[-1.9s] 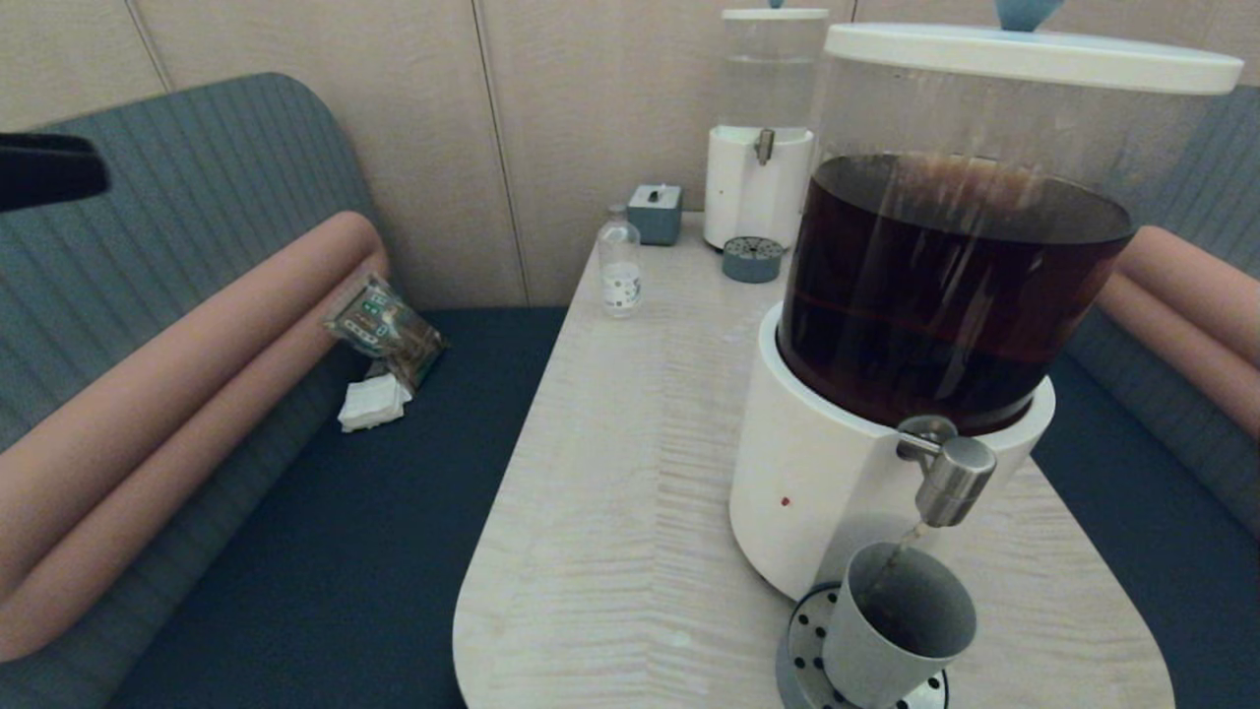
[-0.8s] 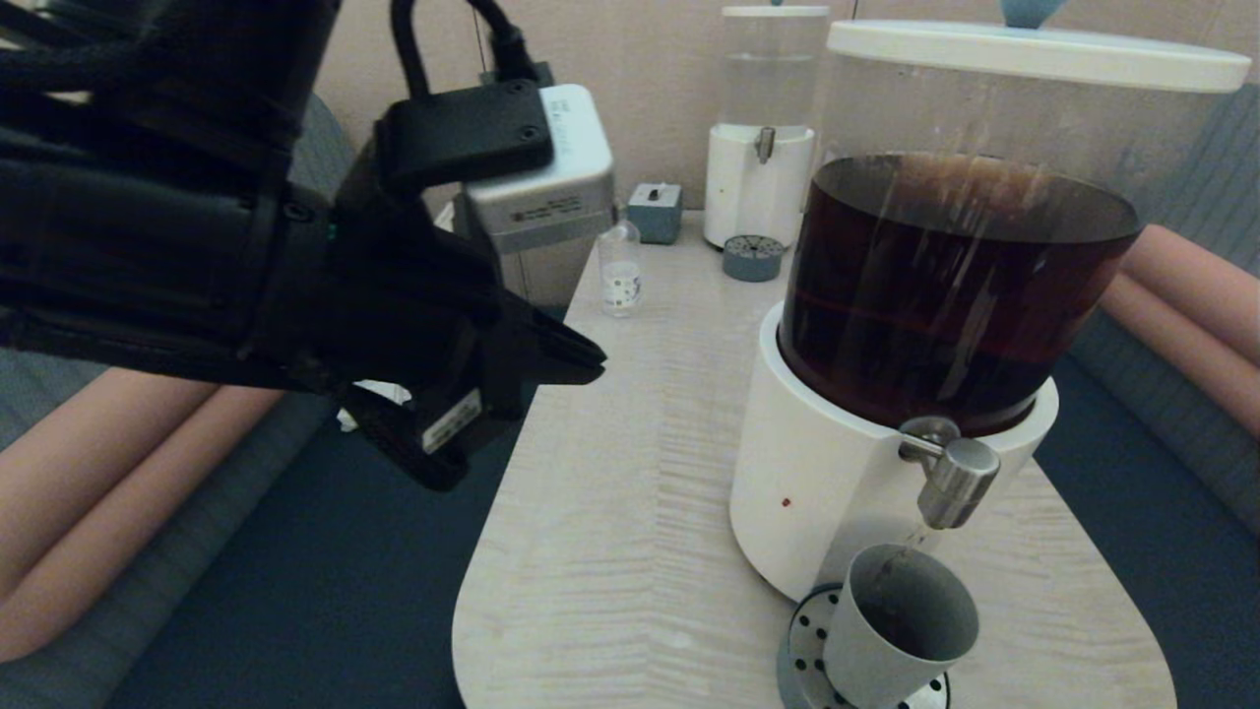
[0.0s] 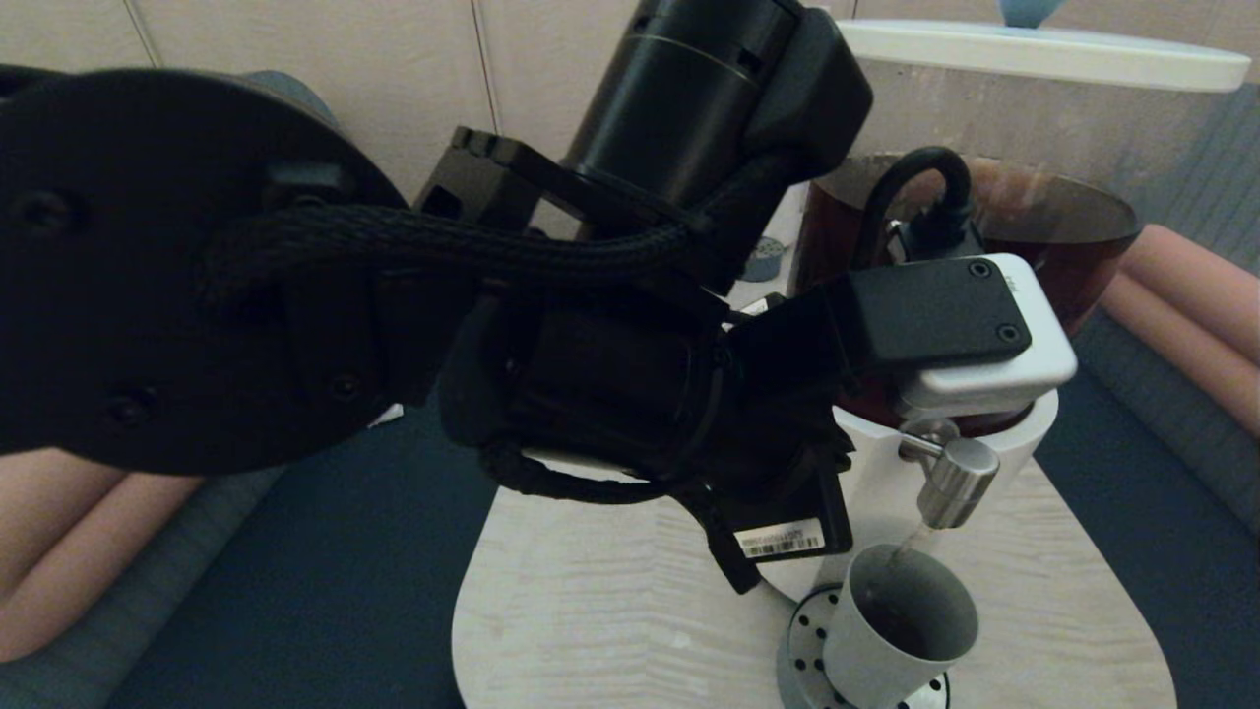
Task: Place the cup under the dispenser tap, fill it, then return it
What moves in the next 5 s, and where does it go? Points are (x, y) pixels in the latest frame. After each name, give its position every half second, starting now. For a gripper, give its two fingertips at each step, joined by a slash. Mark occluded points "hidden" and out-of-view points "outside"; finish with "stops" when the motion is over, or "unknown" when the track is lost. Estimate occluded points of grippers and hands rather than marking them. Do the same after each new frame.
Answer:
robot's left gripper: (848, 440)/(849, 443) (884, 481)/(885, 484) (893, 481)/(893, 485) (915, 482)/(916, 485) (922, 481)/(922, 485) (930, 459)/(931, 462) (941, 431)/(942, 434) (943, 426)/(944, 429) (944, 422)/(945, 425) (897, 421)/(898, 424) (751, 411)/(753, 414)

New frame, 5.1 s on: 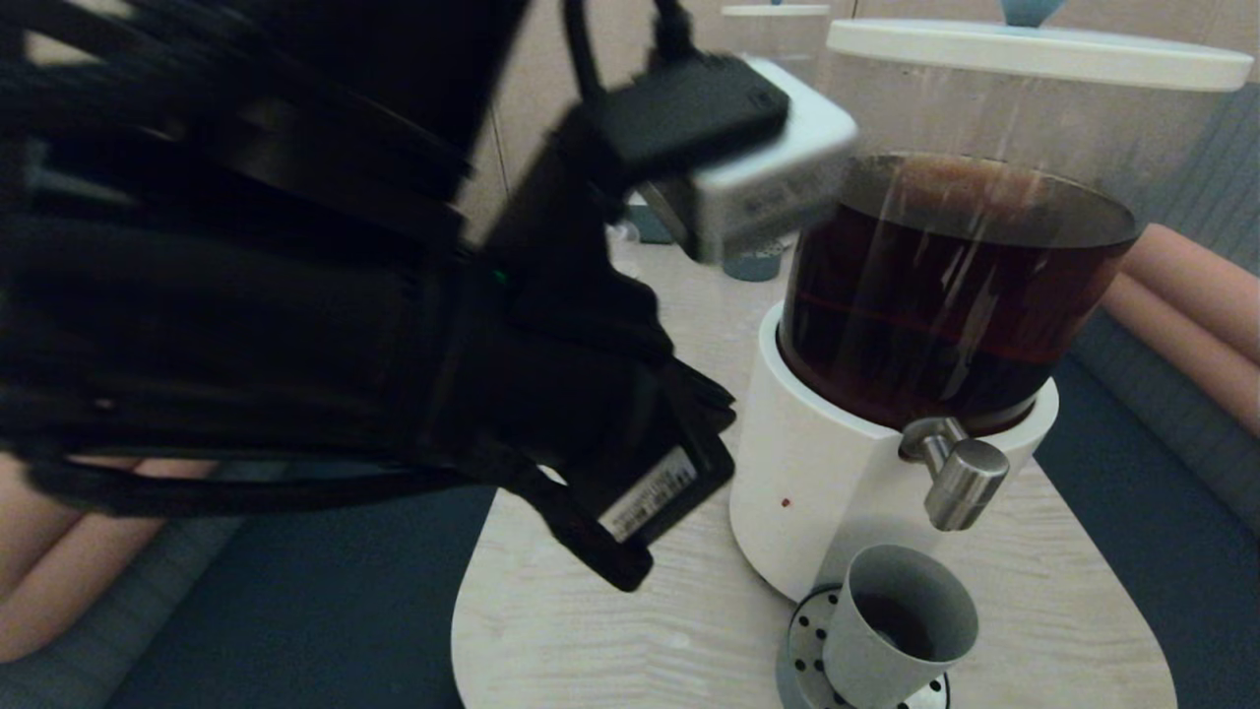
robot's left gripper: (729, 393)/(731, 396) (344, 274)/(345, 275) (343, 417)/(344, 419) (440, 467)/(441, 469) (506, 477)/(518, 511) (583, 505)/(608, 599) (654, 494)/(678, 621) (752, 540)/(779, 686) (803, 566)/outside (824, 570)/outside (832, 564)/(870, 707)

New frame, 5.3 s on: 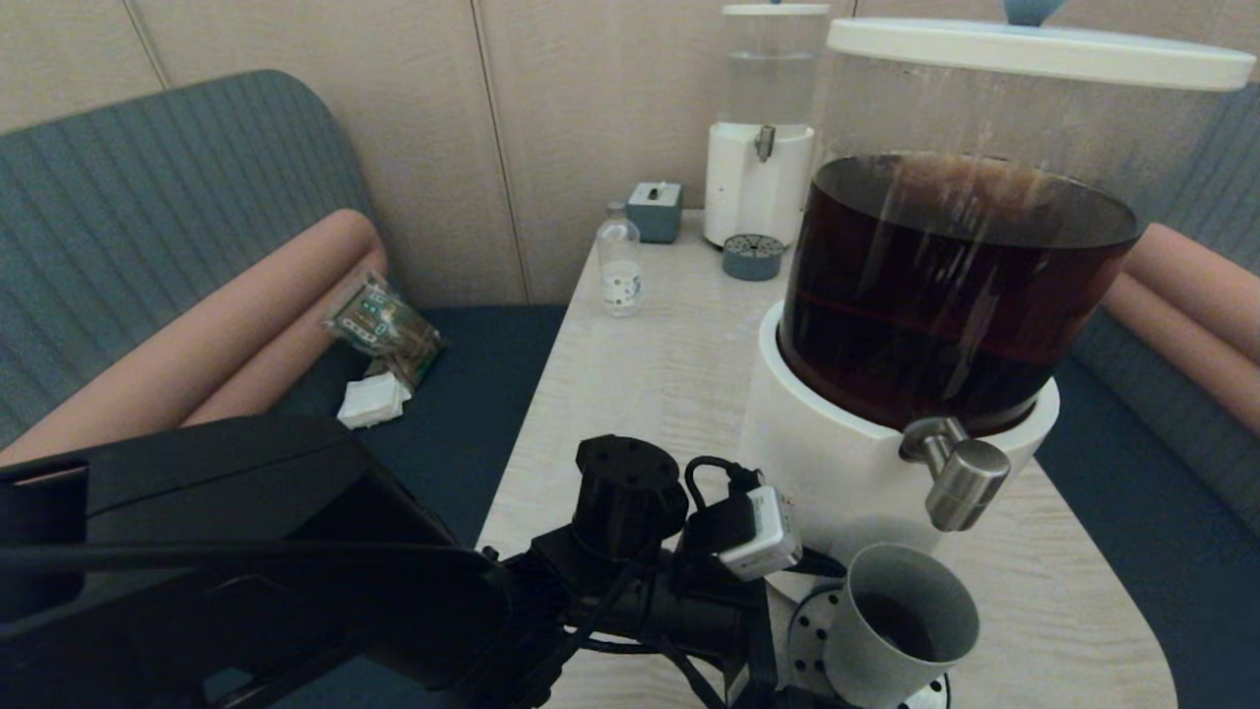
grey cup: (898, 628) (898, 628) (898, 628) (898, 628) (898, 628) (898, 628) (899, 628) (897, 625) (898, 622) (892, 621) (833, 583)
robot's left gripper: (839, 561)/(879, 703) (853, 565)/(894, 707) (866, 575)/outside (884, 572)/outside (894, 578)/outside (895, 573)/outside (895, 569)/(951, 707) (893, 573)/outside (903, 582)/(941, 667) (896, 581)/(936, 667) (855, 573)/(901, 660)

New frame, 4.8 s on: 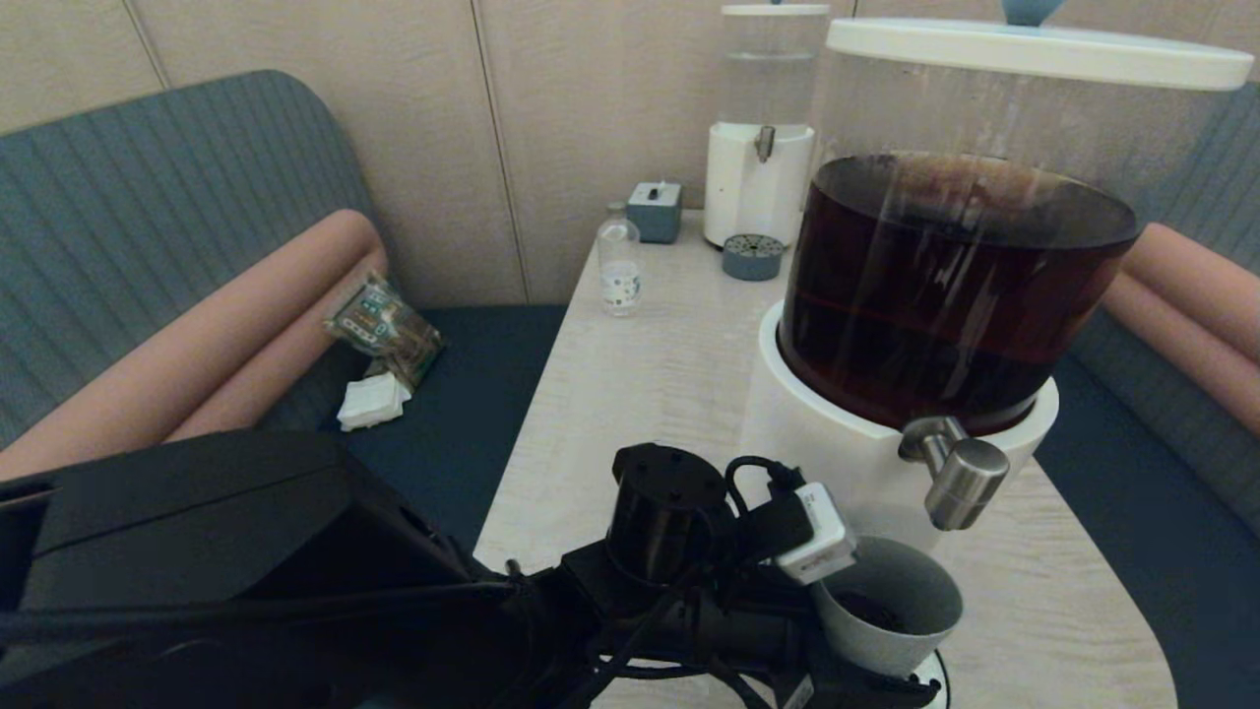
grey cup: (882, 620) (758, 527) (635, 434) (559, 374) (563, 384) (571, 406) (573, 414) stops
robot's left gripper: (879, 581)/(921, 669) (795, 530)/(843, 604) (647, 432)/(689, 476) (558, 342)/(598, 363) (572, 364)/(608, 382) (577, 388)/(611, 405) (579, 393)/(612, 411) (579, 393)/(613, 411) (580, 393)/(614, 411) (584, 398)/(618, 416) (580, 404)/(625, 428)

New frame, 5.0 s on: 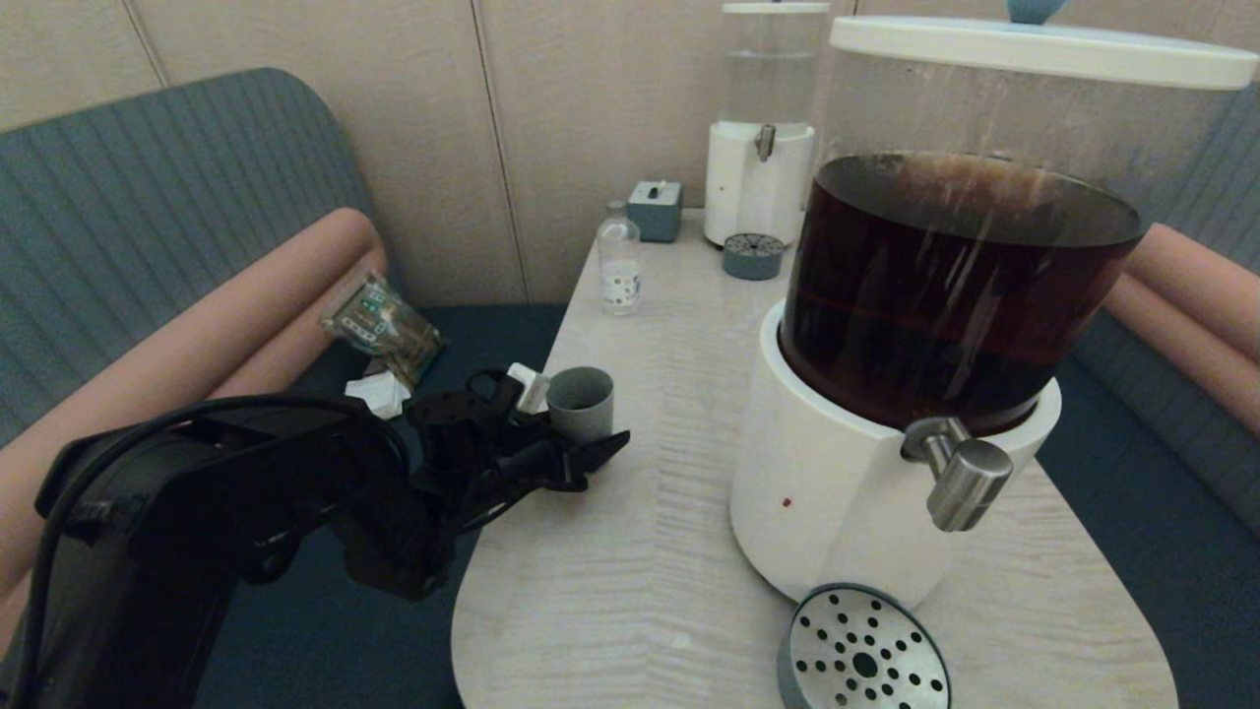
robot's left gripper: (580, 404)/(625, 428) (572, 411)/(624, 440) (542, 427)/(601, 462) (482, 470)/(531, 499) (372, 424)/(374, 425) outside outside outside outside outside outside

